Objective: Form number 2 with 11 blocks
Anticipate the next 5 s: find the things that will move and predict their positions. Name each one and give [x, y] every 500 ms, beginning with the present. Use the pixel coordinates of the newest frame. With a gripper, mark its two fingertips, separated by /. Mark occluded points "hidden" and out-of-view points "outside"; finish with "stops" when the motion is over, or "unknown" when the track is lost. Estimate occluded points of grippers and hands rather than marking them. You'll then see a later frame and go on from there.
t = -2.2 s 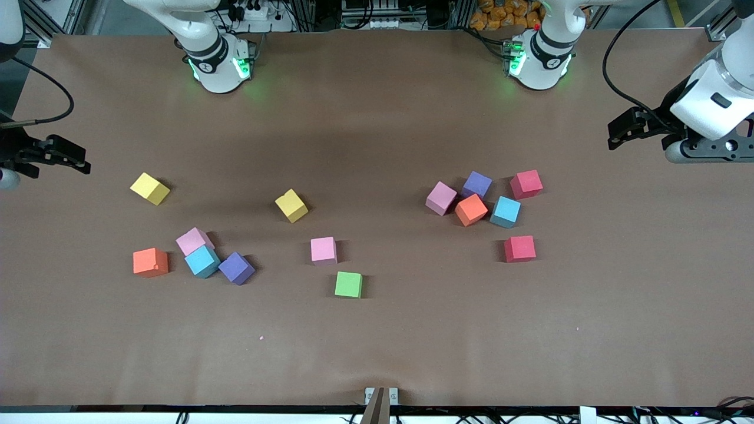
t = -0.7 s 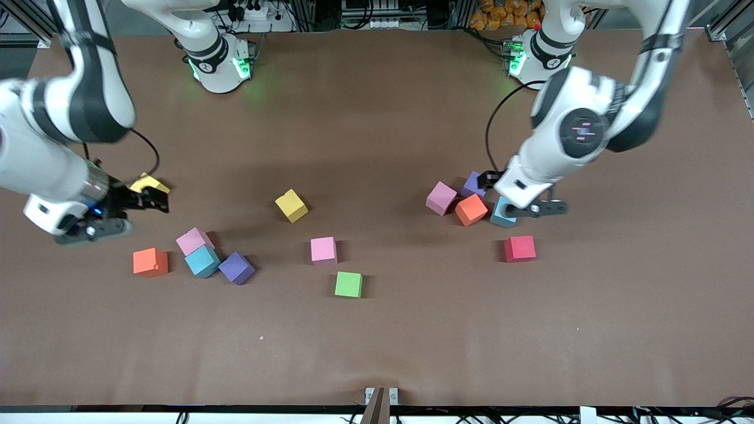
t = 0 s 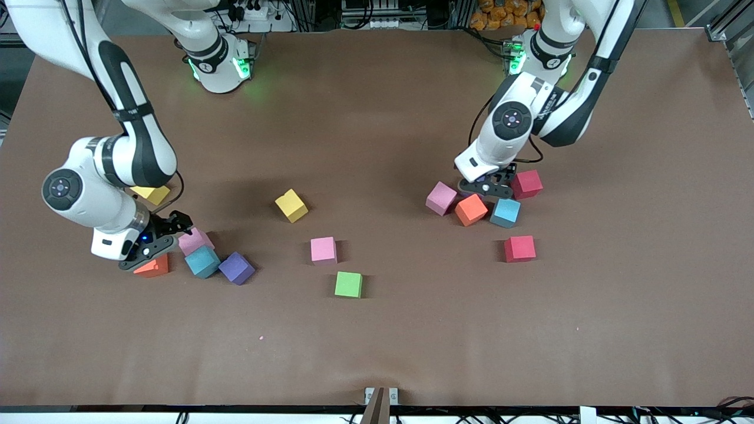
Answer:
purple cube: [476, 185] [476, 185] [476, 185] [476, 185] [445, 165] [410, 144] [383, 145] [368, 145] stops
pink cube: [194, 243] [194, 243] [194, 243] [194, 243] [195, 243] [196, 243] [185, 231] [190, 206] [211, 186] [233, 177] [255, 172]
robot's left gripper: [465, 173]/[496, 179] [466, 174]/[496, 181] [463, 176]/[492, 184] [466, 182]/[485, 186] [449, 165]/[467, 167] [401, 134]/[419, 133] [367, 138]/[384, 136] [356, 136]/[373, 134] [355, 138]/[371, 137] [350, 141]/[375, 139] [352, 150]/[382, 144]
robot's right gripper: [157, 250]/[187, 233] [165, 251]/[193, 232] [177, 252]/[203, 232] [178, 253]/[203, 233] [186, 254]/[208, 235] [187, 250]/[203, 236] [176, 241]/[190, 224] [181, 215]/[193, 195] [205, 195]/[214, 176] [221, 193]/[227, 173] [233, 192]/[235, 173]

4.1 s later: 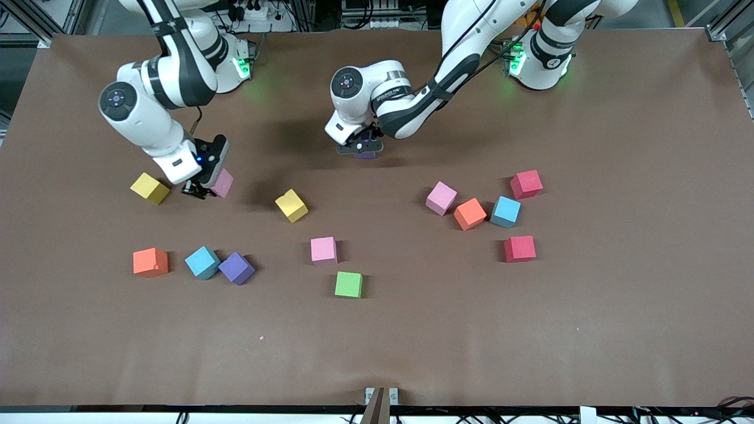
pink cube: [218, 181] [239, 176] [261, 170] [282, 164] [303, 158] [323, 151] [343, 145] stops
robot's left gripper: [355, 140]/[372, 138] [346, 141]/[375, 139] [365, 165]/[395, 154] [426, 208]/[450, 188] [430, 206]/[449, 183] [433, 206]/[451, 183] [437, 211]/[454, 188] [434, 210]/[451, 187] [436, 209]/[450, 191] [438, 210]/[447, 194] [430, 201]/[435, 182]
robot's right gripper: [212, 194]/[220, 175] [222, 194]/[227, 175] [241, 190]/[242, 171] [279, 175]/[281, 157] [312, 159]/[314, 141] [329, 157]/[331, 140] [339, 155]/[341, 138] [340, 156]/[341, 139] [346, 157]/[347, 140] [346, 157]/[347, 140] [344, 157]/[345, 132]

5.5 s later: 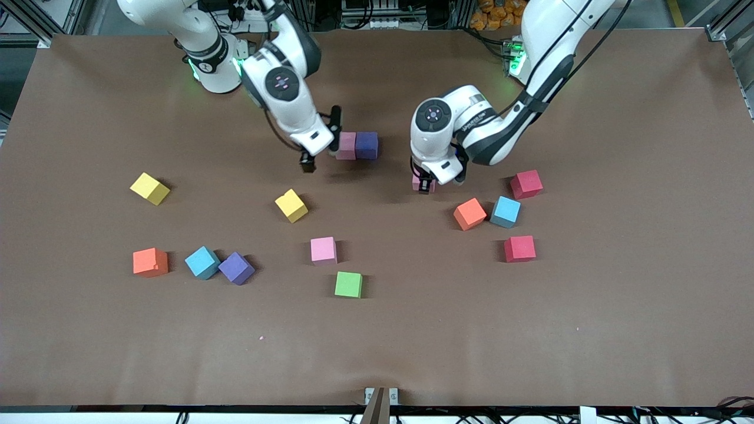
pink cube: [423, 179] [407, 160] [395, 147] [390, 145] stops
yellow cube: [291, 205] [291, 205] [291, 205] [291, 205] [291, 205] [293, 207] [298, 207] [303, 205] [311, 199] stops
robot's left gripper: [424, 188]/[426, 169] [408, 167]/[408, 149] [395, 156]/[396, 138] [390, 154]/[391, 137] [389, 154]/[390, 137] [387, 154]/[388, 137] [388, 155]/[389, 138] [388, 157]/[389, 139] [389, 160]/[390, 134] [392, 160]/[393, 133] [393, 155]/[394, 128]
robot's right gripper: [311, 169]/[313, 141] [278, 207]/[286, 178] [256, 216]/[274, 191] [269, 207]/[293, 189] [274, 211]/[298, 192] [279, 213]/[301, 196] [287, 211]/[301, 200] [288, 207]/[302, 195] [300, 198]/[316, 189] stops

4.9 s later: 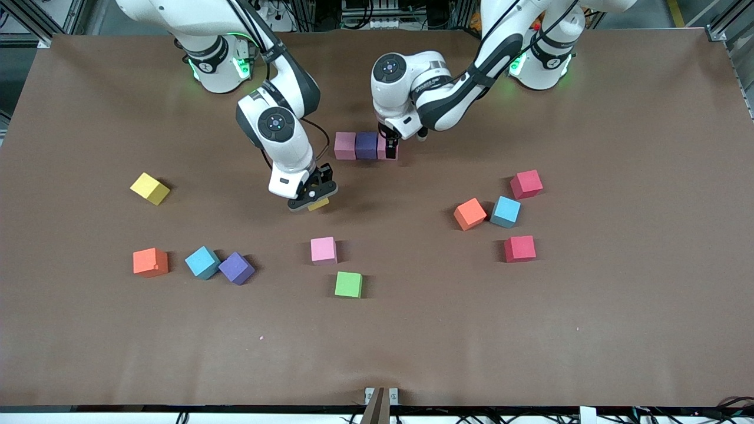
yellow cube: [315, 198] [322, 195] [341, 194] [366, 190] [379, 181] [384, 173] stops
robot's left gripper: [392, 155]/[394, 129] [407, 163]/[406, 135] [442, 192]/[440, 162] [487, 223]/[485, 193] [478, 229]/[486, 201] [471, 231]/[487, 207] [467, 231]/[487, 211] [462, 229]/[484, 211] stops
robot's right gripper: [304, 197]/[321, 189] [307, 195]/[324, 188] [332, 191]/[350, 185] [359, 189]/[377, 185] [374, 173]/[391, 171] [376, 169]/[393, 168] stops

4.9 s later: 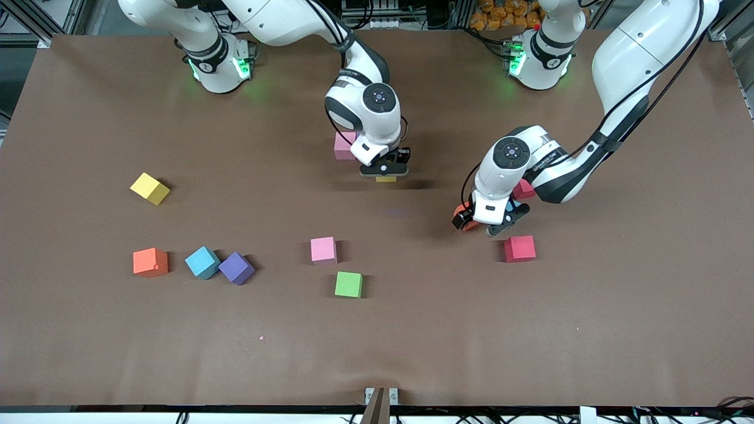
orange cube: [470, 213] [470, 213] [470, 213] [470, 213] hidden hidden [421, 200] [401, 195] [391, 192] [387, 190] [385, 188]
pink cube: [324, 250] [324, 250] [324, 250] [324, 250] [324, 250] [324, 250] [324, 250] hidden hidden [269, 257] [260, 260]
robot's left gripper: [462, 227]/[485, 211] [461, 223]/[485, 208] [461, 227]/[485, 211] [461, 226]/[481, 214] [464, 225]/[480, 215] [429, 211]/[448, 206] [406, 204]/[426, 203] [387, 190]/[405, 191] [382, 193]/[400, 193] [377, 191]/[395, 192] [375, 191]/[393, 191]
robot's right gripper: [377, 168]/[394, 167] [377, 168]/[394, 167] [370, 166]/[399, 165] [348, 186]/[380, 184] [305, 232]/[338, 228] [301, 250]/[334, 245] [307, 257]/[338, 251] [306, 260]/[330, 256] [288, 259]/[306, 255] [260, 262]/[279, 256] [250, 265]/[269, 258]

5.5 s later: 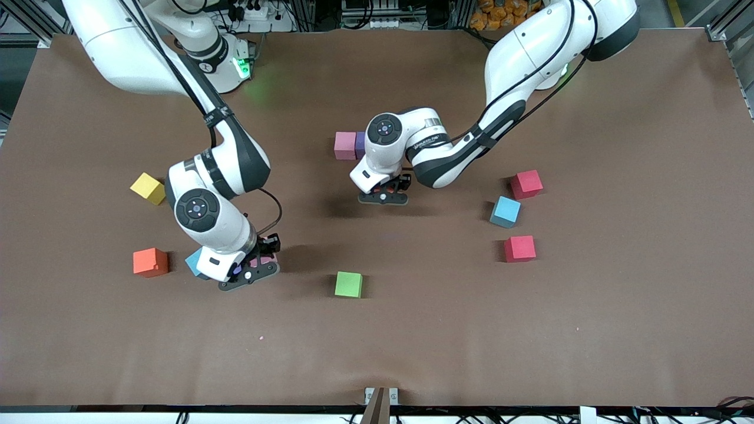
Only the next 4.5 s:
pink cube: [260, 258] [261, 254] [266, 248] [284, 240] [322, 225] [340, 210] [356, 203] [355, 199] [355, 195] [358, 191]
robot's left gripper: [374, 190]/[394, 191] [369, 194]/[399, 195] [393, 208]/[425, 204] [468, 251]/[500, 242] [498, 252]/[530, 247] [514, 253]/[546, 248] [507, 252]/[539, 248] [508, 252]/[539, 248] [516, 256]/[535, 253] [516, 261]/[535, 254]
robot's right gripper: [251, 263]/[270, 256] [250, 259]/[268, 252] [258, 254]/[276, 244] [268, 253]/[279, 236] [329, 227]/[333, 210] [342, 214]/[343, 197] [361, 208]/[361, 192] [360, 206]/[359, 190] [359, 200]/[359, 183] [362, 194]/[361, 178]

